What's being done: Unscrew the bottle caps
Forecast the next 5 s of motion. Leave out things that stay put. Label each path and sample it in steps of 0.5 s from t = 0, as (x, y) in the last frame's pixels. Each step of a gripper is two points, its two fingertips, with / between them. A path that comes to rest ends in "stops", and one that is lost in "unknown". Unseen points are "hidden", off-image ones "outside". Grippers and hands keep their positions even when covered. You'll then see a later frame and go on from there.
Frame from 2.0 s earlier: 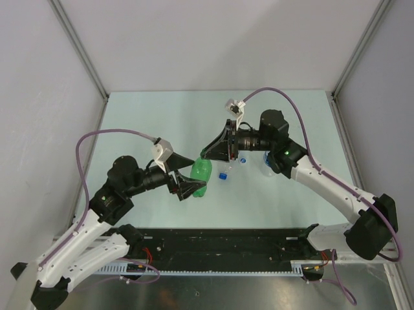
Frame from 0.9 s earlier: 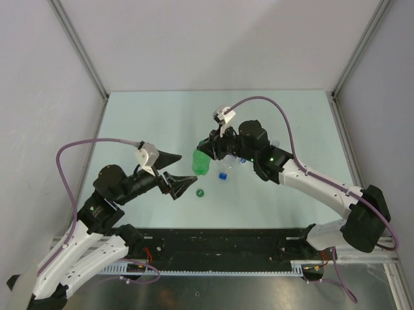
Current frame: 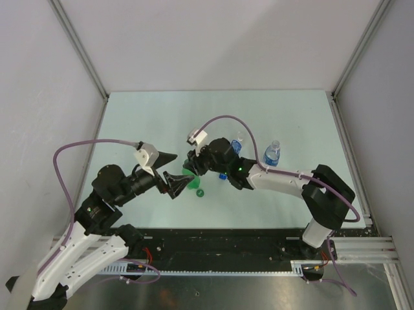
clear Pepsi bottle with blue cap: (232, 153) (232, 153) (232, 153) (232, 153) (232, 153) (232, 153) (232, 153) (232, 153) (225, 129) (201, 116) (178, 125)
robot's left gripper: (178, 156)/(194, 174) (177, 156)/(194, 175) (177, 156)/(194, 175) (180, 157)/(197, 174) (196, 149)/(213, 163) (218, 141)/(235, 151) (225, 143)/(242, 151) (235, 149)/(242, 153) (235, 133)/(241, 136) (204, 92)/(213, 96) (172, 115)/(179, 121)
robot's right gripper: (185, 164)/(189, 160) (180, 171)/(190, 159) (185, 155)/(201, 138) (222, 127)/(243, 115) (232, 128)/(253, 119) (246, 128)/(269, 120) (251, 131)/(274, 123) (249, 135)/(271, 126) (247, 135)/(268, 125) (235, 136)/(252, 125) (201, 152)/(206, 142)

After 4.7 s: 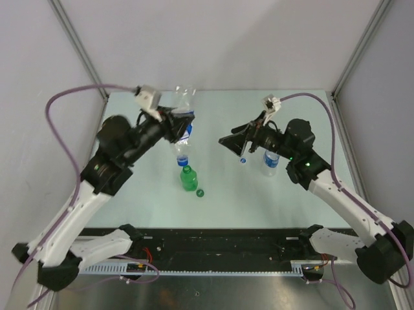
clear Pepsi bottle with blue cap: (184, 124) (172, 126) (163, 128) (171, 129) (172, 129) (177, 123) (200, 118) (221, 128) (223, 139) (221, 146) (219, 147)
robot's left gripper: (186, 110)/(194, 114) (163, 114)/(170, 121) (170, 113)/(177, 120) (178, 114)/(184, 121) (178, 115)/(185, 121) (163, 116)/(183, 133) (162, 131)/(184, 147) (178, 135)/(197, 154) (210, 143)/(220, 170) (223, 145)/(227, 172) (221, 154)/(222, 181)
robot's right gripper: (219, 140)/(231, 131) (190, 166)/(189, 154) (189, 170)/(182, 157) (184, 166)/(178, 157) (183, 168)/(180, 164) (189, 160)/(188, 157) (211, 147)/(214, 144) (235, 159)/(240, 156) (242, 173)/(246, 170) (239, 180)/(244, 177) (238, 179)/(241, 176)

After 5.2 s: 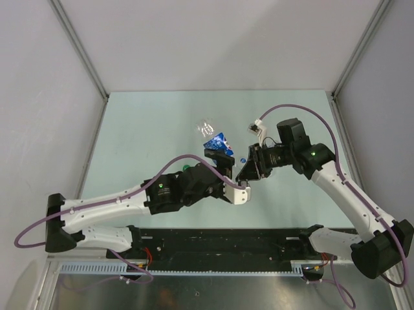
clear Pepsi bottle with blue cap: (219, 147) (221, 143) (217, 140) (214, 143) (214, 135) (220, 132) (223, 140) (223, 142) (226, 137) stops
robot's left gripper: (224, 150)/(225, 176) (224, 152)/(225, 164) (220, 149)/(223, 161) (211, 152)/(215, 163) (209, 143)/(214, 153) (211, 138)/(215, 145) (216, 146)/(218, 151) (217, 148)/(219, 152) (207, 144)/(215, 164) (204, 139)/(212, 162) (216, 134)/(226, 155)
robot's right gripper: (237, 180)/(239, 178) (236, 178)/(239, 176) (235, 173)/(238, 171) (239, 147)/(244, 135) (239, 143)/(247, 126) (233, 156)/(237, 132) (217, 153)/(226, 130) (213, 143)/(216, 137) (218, 135)/(222, 128) (220, 125)/(222, 121) (218, 125)/(218, 123)

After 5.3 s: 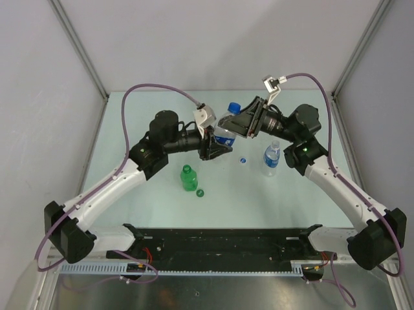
clear Pepsi bottle with blue cap: (224, 135) (217, 140) (207, 146) (199, 154) (195, 160) (194, 163) (194, 167) (193, 168) (193, 168) (190, 168) (188, 169)
robot's left gripper: (229, 141)/(232, 149) (221, 144)/(224, 151) (209, 148)/(213, 155) (193, 155)/(198, 161) (190, 158)/(196, 165) (185, 160)/(190, 167) (184, 163)/(189, 170) (179, 161)/(185, 168) (178, 161)/(183, 168) (176, 161)/(181, 168) (178, 164)/(183, 171)
robot's right gripper: (218, 123)/(220, 121) (218, 131)/(222, 123) (227, 144)/(237, 134) (225, 145)/(237, 137) (219, 137)/(228, 133) (218, 138)/(223, 135) (214, 143)/(219, 140) (215, 144)/(221, 143) (214, 146)/(219, 146) (211, 146)/(214, 145) (210, 148)/(213, 146)

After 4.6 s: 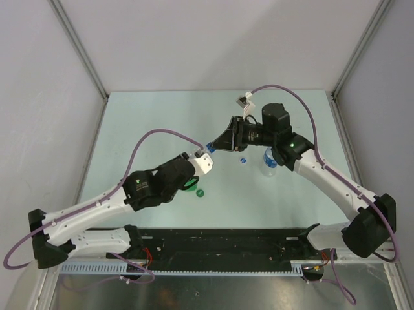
clear Pepsi bottle with blue cap: (189, 169) (188, 170) (197, 182) (206, 195) (213, 195) (214, 172) (215, 158) (219, 158) (219, 158) (221, 165) (224, 185)
robot's left gripper: (174, 161)/(180, 168) (181, 165)/(187, 173) (194, 181)/(198, 190) (213, 200)/(213, 210) (220, 206)/(219, 216) (218, 171)/(222, 179) (215, 159)/(221, 166) (216, 159)/(223, 166) (215, 159)/(221, 166) (220, 165)/(226, 173) (228, 188)/(229, 198)
robot's right gripper: (210, 146)/(213, 146) (212, 148)/(214, 146) (217, 160)/(218, 154) (228, 176)/(225, 167) (231, 181)/(228, 171) (224, 153)/(229, 133) (221, 134)/(231, 125) (225, 128)/(233, 126) (226, 130)/(231, 128) (229, 137)/(233, 133) (231, 164)/(230, 155)

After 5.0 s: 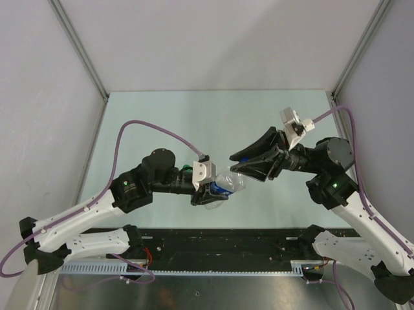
clear Pepsi bottle with blue cap: (224, 185) (227, 193) (226, 186) (223, 173) (220, 161) (218, 156) (219, 157) (219, 160) (219, 177) (223, 202) (221, 206)
robot's left gripper: (228, 189)/(229, 198) (231, 204)/(229, 213) (231, 188)/(231, 197) (222, 167)/(225, 175) (213, 161)/(219, 168) (211, 158)/(217, 165) (212, 160)/(218, 166) (215, 163)/(220, 170) (222, 180)/(225, 188) (228, 211)/(225, 220) (227, 215)/(223, 223)
robot's right gripper: (231, 165)/(231, 156) (238, 182)/(235, 171) (238, 164)/(239, 138) (241, 142)/(248, 123) (234, 132)/(243, 125) (235, 133)/(243, 128) (237, 132)/(238, 132) (237, 136)/(239, 134) (235, 153)/(235, 147) (241, 184)/(237, 174) (242, 190)/(235, 172)

